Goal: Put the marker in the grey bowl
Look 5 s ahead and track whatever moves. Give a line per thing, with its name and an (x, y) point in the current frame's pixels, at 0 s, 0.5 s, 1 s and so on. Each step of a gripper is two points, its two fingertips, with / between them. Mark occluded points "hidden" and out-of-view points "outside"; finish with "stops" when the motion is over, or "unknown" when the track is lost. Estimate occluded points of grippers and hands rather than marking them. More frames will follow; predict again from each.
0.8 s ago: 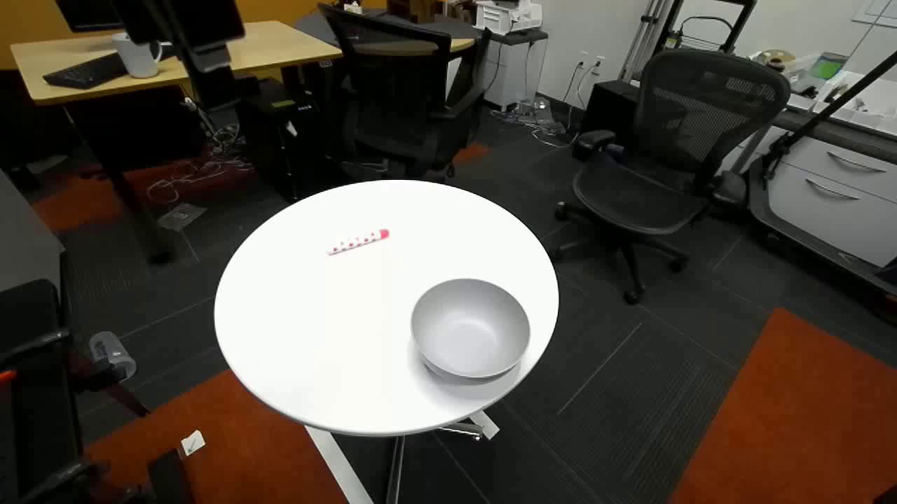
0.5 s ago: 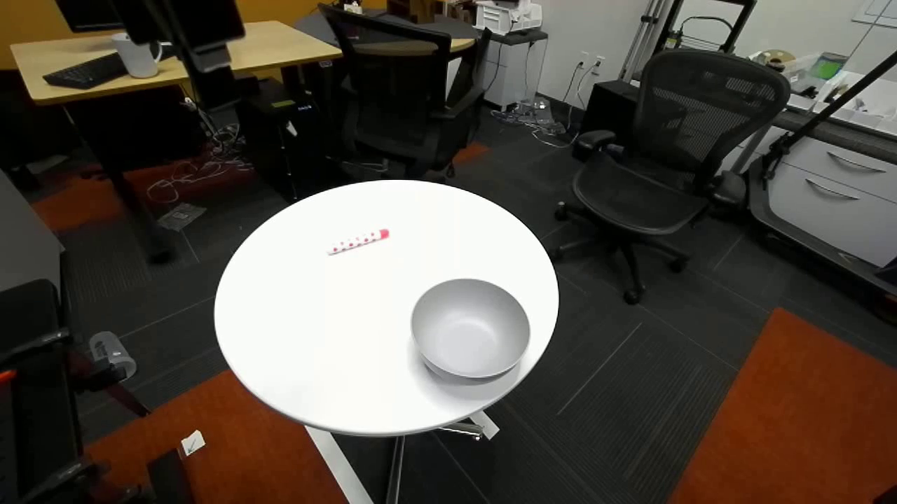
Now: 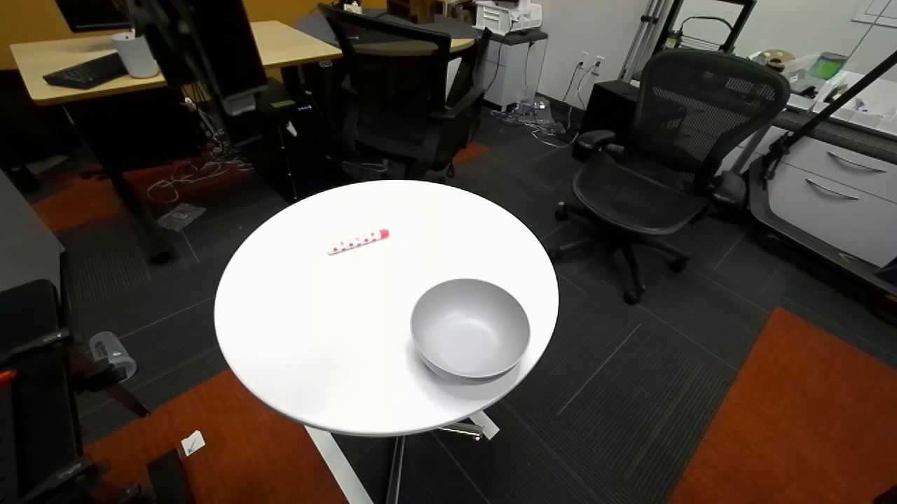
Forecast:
white marker with pink dots: (359, 242) (359, 242) (359, 242) (359, 242) (359, 242) (359, 242) (359, 242) (360, 246) (363, 251) (390, 226) (447, 213)
gripper: (250, 134)/(191, 84) (255, 228)/(219, 193) (258, 236)/(228, 207) (292, 234)/(265, 208) (323, 235)/(302, 211) (357, 230)/(338, 209) (382, 244)/(364, 222) (380, 257)/(365, 239) (377, 252)/(372, 246) (397, 229)/(393, 224) (468, 197)/(463, 193)

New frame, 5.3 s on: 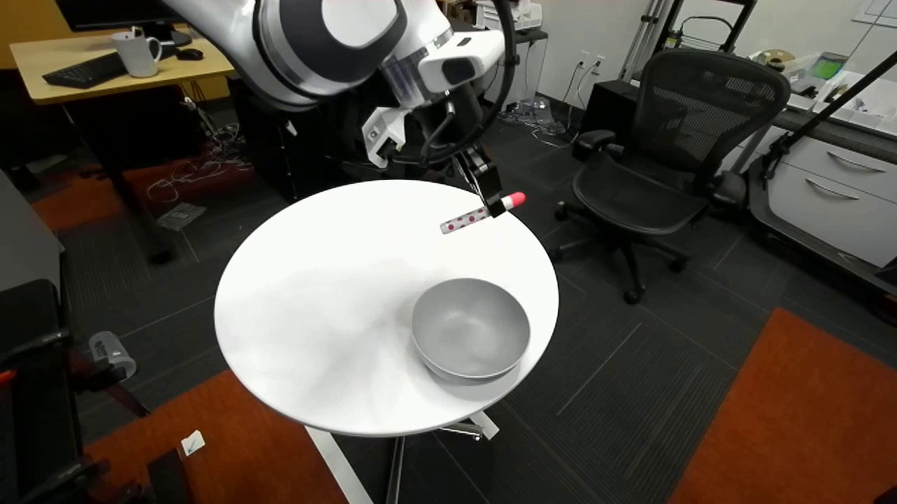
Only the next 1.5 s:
white marker with pink dots: (484, 213) (496, 259) (499, 287) (463, 330)
gripper: (498, 210)/(494, 205) (514, 261)/(511, 255) (518, 289)/(515, 282) (508, 295)/(503, 282)

